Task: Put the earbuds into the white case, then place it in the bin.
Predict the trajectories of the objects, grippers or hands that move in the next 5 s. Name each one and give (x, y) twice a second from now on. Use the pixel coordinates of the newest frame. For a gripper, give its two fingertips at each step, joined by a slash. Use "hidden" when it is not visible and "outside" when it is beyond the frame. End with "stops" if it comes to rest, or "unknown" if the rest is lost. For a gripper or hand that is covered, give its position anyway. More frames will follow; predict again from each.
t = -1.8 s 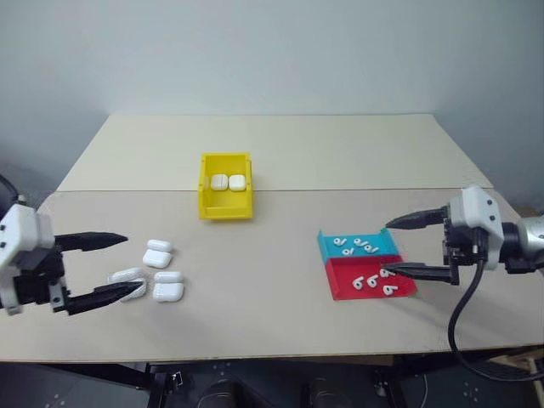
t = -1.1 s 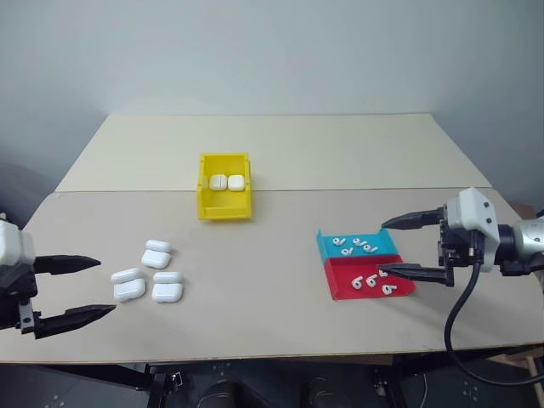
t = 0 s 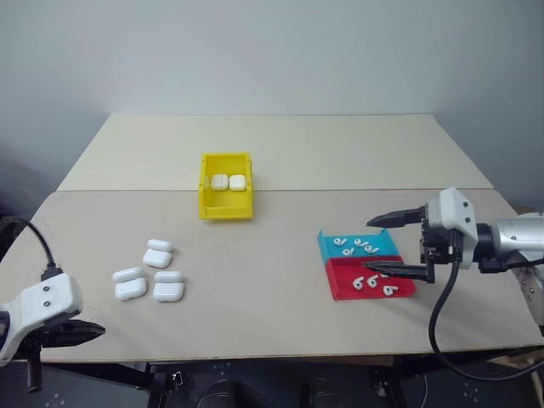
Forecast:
white earbud case: (129, 285) (129, 285) (137, 277) (137, 277) (137, 277) (137, 277) (137, 277) (137, 277) (139, 276) (144, 275) (100, 258)
left gripper: (105, 330)/(100, 333) (124, 306)/(119, 309) (120, 283)/(116, 286) (109, 257)/(120, 277) (97, 237)/(121, 270) (93, 248)/(125, 275) (112, 258)/(143, 284) (123, 267)/(151, 289) (128, 270)/(156, 287) (133, 275)/(159, 286) (92, 259)/(117, 267)
right gripper: (366, 224)/(361, 264) (366, 226)/(360, 266) (365, 227)/(357, 268) (360, 229)/(352, 270) (355, 231)/(346, 271) (350, 229)/(341, 269) (349, 228)/(340, 268) (351, 225)/(343, 265) (353, 226)/(344, 266) (354, 228)/(343, 268) (348, 224)/(338, 264)

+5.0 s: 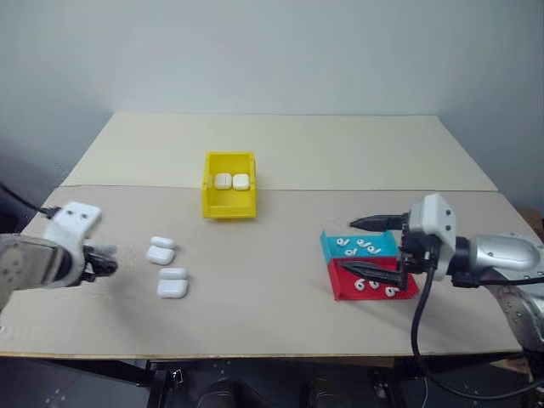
white earbud case: (100, 258) (174, 165) (213, 188) (251, 210) (283, 229) (282, 229) (280, 230) (279, 230) (290, 208) (292, 203) (291, 202)
white earbud: (360, 284) (360, 284) (360, 284) (360, 284) (360, 284) (360, 284) (359, 284) (355, 286) (329, 181) (315, 171) (304, 184)
left gripper: (92, 259)/(117, 267) (168, 168)/(198, 179) (207, 186)/(234, 207) (245, 204)/(270, 234) (277, 219)/(299, 257) (276, 221)/(299, 255) (275, 221)/(297, 255) (274, 222)/(296, 256) (285, 201)/(306, 235) (287, 197)/(307, 230) (287, 197)/(306, 229)
right gripper: (348, 224)/(338, 264) (346, 218)/(336, 259) (349, 236)/(347, 271) (353, 254)/(358, 284) (355, 269)/(367, 293) (354, 269)/(367, 293) (354, 273)/(363, 291) (352, 281)/(356, 290) (328, 175)/(324, 185) (314, 163)/(307, 183) (302, 175)/(293, 207)

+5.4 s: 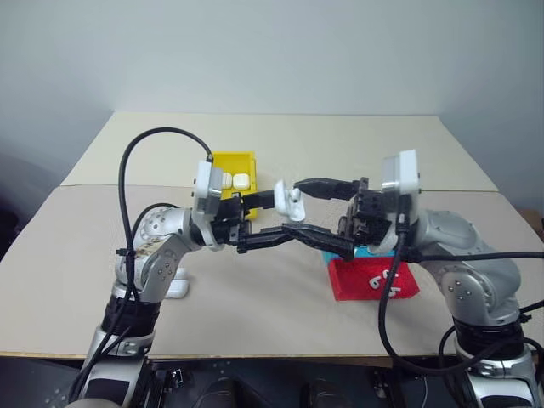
white earbud case: (290, 201) (281, 202) (273, 209) (270, 213) (268, 213) (267, 213) (266, 212) (270, 199) (279, 188) (287, 188) (288, 191)
white earbud: (295, 195) (285, 193) (277, 200) (274, 203) (272, 203) (270, 203) (270, 202) (274, 190) (284, 179) (293, 180) (292, 185)
white earbud: hidden (342, 242) (342, 242) (342, 242) hidden hidden (330, 235) (324, 189) (315, 160) (291, 192) (294, 198)
left gripper: (286, 197)/(304, 229) (277, 197)/(297, 228) (269, 203)/(290, 235) (265, 206)/(287, 239) (262, 207)/(286, 239) (261, 207)/(285, 239) (260, 207)/(284, 238) (265, 194)/(288, 225) (275, 184)/(296, 214) (283, 185)/(303, 215) (284, 190)/(302, 219)
right gripper: (293, 184)/(281, 226) (324, 184)/(319, 217) (335, 219)/(343, 241) (336, 232)/(344, 245) (335, 235)/(342, 245) (333, 236)/(339, 244) (329, 234)/(333, 241) (324, 184)/(324, 191) (317, 154)/(313, 161) (296, 181)/(290, 191) (298, 183)/(291, 203)

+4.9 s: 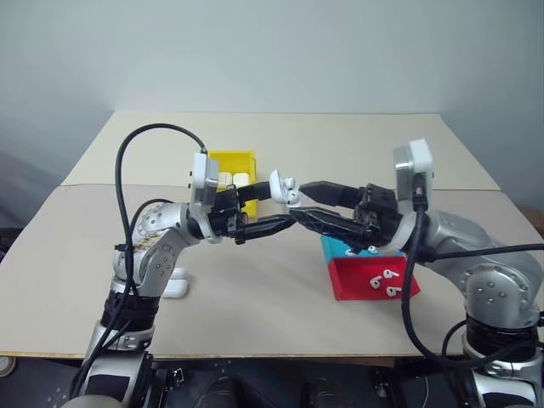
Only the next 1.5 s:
white earbud case: (286, 190) (298, 199) (303, 210) (280, 171)
white earbud: (290, 183) (302, 193) hidden hidden
white earbud: (292, 196) (304, 206) hidden hidden
left gripper: (281, 189)/(300, 218) (294, 193)/(310, 223) (299, 201)/(313, 229) (272, 167)/(294, 187)
right gripper: (298, 187)/(289, 211) (298, 166)/(298, 170) (282, 192)/(285, 196) (323, 155)/(324, 158)

